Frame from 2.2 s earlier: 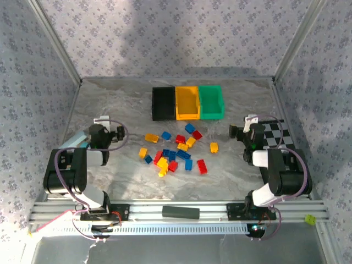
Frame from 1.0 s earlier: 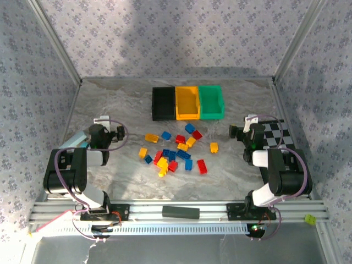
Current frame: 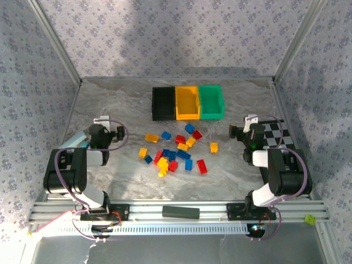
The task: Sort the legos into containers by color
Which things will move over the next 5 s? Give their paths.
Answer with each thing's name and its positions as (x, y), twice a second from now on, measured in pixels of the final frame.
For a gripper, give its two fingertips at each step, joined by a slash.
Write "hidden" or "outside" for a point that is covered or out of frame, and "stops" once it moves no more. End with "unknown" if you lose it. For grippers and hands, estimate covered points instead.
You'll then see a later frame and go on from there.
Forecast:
small yellow lego brick: (214, 147) (214, 147) (214, 147) (214, 147) hidden hidden hidden (206, 98) stops
robot's left gripper: (101, 128)/(119, 126) (102, 126)/(121, 125) (101, 120)/(120, 116) (120, 131)/(135, 125) (123, 133)/(137, 125) (123, 132)/(137, 125) (126, 133)/(139, 126) (131, 132)/(145, 126) (143, 131)/(158, 131) (165, 131)/(180, 135) (172, 133)/(185, 138)
robot's right gripper: (234, 125)/(253, 126) (234, 125)/(253, 125) (233, 120)/(252, 122) (207, 147)/(221, 147) (210, 149)/(218, 150) (211, 135)/(216, 135) (210, 98)/(219, 99) (206, 118)/(215, 117) (207, 138)/(216, 136) (205, 133)/(215, 132) (206, 133)/(216, 132)

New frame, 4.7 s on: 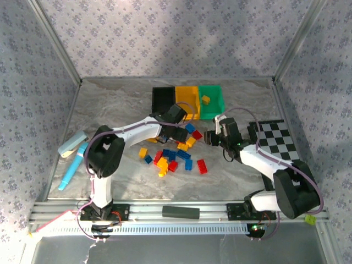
small red lego brick: (180, 139) (180, 139) (181, 140) (181, 140) (181, 139) hidden hidden hidden (192, 97) stops
robot's left gripper: (168, 133)/(182, 137) (171, 137)/(184, 141) (175, 136)/(185, 140) (177, 137)/(185, 140) (179, 135)/(186, 137) (188, 95)/(194, 97) (182, 103)/(196, 108) (182, 119)/(196, 125) (181, 126)/(194, 130) (184, 124)/(197, 127) (185, 127)/(194, 129)

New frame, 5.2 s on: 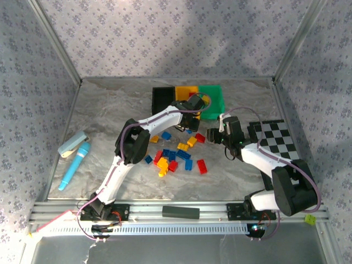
blue lego brick: (190, 129) hidden hidden hidden hidden hidden hidden (163, 98) stops
small red lego brick: (200, 138) (200, 138) (200, 138) (200, 138) hidden hidden hidden (186, 104) (184, 102) (183, 100) (183, 100)
robot's left gripper: (186, 126)/(193, 128) (183, 117)/(190, 119) (162, 99)/(170, 100) (157, 104)/(170, 107) (150, 112)/(164, 115) (149, 116)/(162, 119) (147, 118)/(160, 121) (134, 127)/(148, 130) (135, 130)/(149, 132) (137, 130)/(150, 132) (139, 131)/(152, 133)
robot's right gripper: (209, 132)/(219, 131) (221, 131)/(231, 132) (220, 133)/(230, 135) (201, 134)/(210, 134) (193, 136)/(202, 136) (198, 135)/(207, 135) (201, 134)/(205, 134) (191, 132)/(192, 131) (183, 105)/(189, 104) (188, 128)/(194, 126) (184, 154)/(191, 152)

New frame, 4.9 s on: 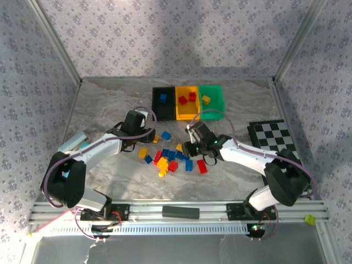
blue lego brick: (189, 166) (189, 166) hidden hidden hidden hidden (159, 125) (153, 127) hidden hidden hidden
robot's left gripper: (138, 131)/(151, 133) (139, 132)/(152, 133) (138, 132)/(151, 134) (138, 131)/(151, 133) (137, 131)/(151, 133) (137, 132)/(150, 133) (135, 133)/(148, 133) (128, 133)/(141, 132) (121, 136)/(133, 132) stops
robot's right gripper: (185, 149)/(191, 147) (186, 162)/(195, 160) (185, 165)/(195, 163) (178, 163)/(189, 161) (179, 166)/(186, 164) (167, 131)/(174, 130) (162, 103)/(171, 102) (151, 126)/(160, 122) (150, 129)/(160, 126) (147, 129)/(157, 126) (152, 127)/(157, 125)

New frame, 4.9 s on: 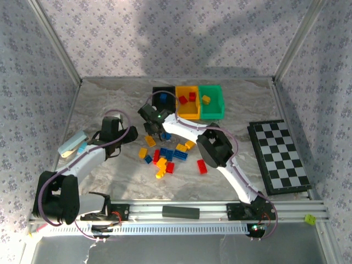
blue lego brick: hidden (162, 108) hidden hidden (168, 102) (168, 102) (168, 102) hidden hidden (168, 102) (168, 102)
long yellow lego brick: (150, 141) (150, 141) (150, 141) (150, 141) (150, 141) (151, 141) (152, 141) (166, 125) hidden hidden (211, 105)
robot's left gripper: (122, 135)/(134, 131) (123, 135)/(134, 131) (126, 134)/(137, 131) (132, 137)/(143, 134) (144, 136)/(157, 136) (143, 140)/(156, 141) (151, 141)/(156, 141) (165, 122)/(170, 123) (198, 91)/(202, 92) (210, 88)/(218, 90) (202, 93)/(216, 96)
robot's right gripper: (152, 129)/(157, 128) (156, 100)/(167, 98) (162, 121)/(172, 116) (193, 129)/(211, 124) (199, 135)/(217, 130) (197, 136)/(215, 131) (198, 136)/(216, 131) (203, 134)/(221, 130) (213, 131)/(232, 131) (213, 130)/(231, 131) (205, 134)/(222, 133)

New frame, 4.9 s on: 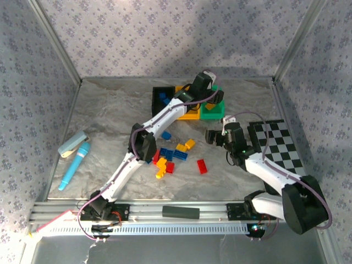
small yellow lego brick: (190, 144) hidden hidden hidden hidden (209, 110) stops
robot's left gripper: (206, 90)/(219, 94) (170, 102)/(184, 102) (157, 119)/(171, 119) (152, 123)/(166, 124) (145, 127)/(159, 129) (146, 126)/(160, 128) (148, 126)/(161, 128) (153, 129)/(166, 132) (159, 129)/(172, 132) (162, 132)/(174, 135) (164, 135)/(174, 140)
robot's right gripper: (209, 131)/(227, 131) (186, 141)/(201, 137) (183, 143)/(195, 140) (186, 142)/(193, 140) (197, 120)/(204, 119) (202, 100)/(214, 99) (205, 116)/(218, 114) (205, 136)/(218, 134) (203, 134)/(216, 131) (202, 135)/(214, 132) (200, 135)/(212, 132)

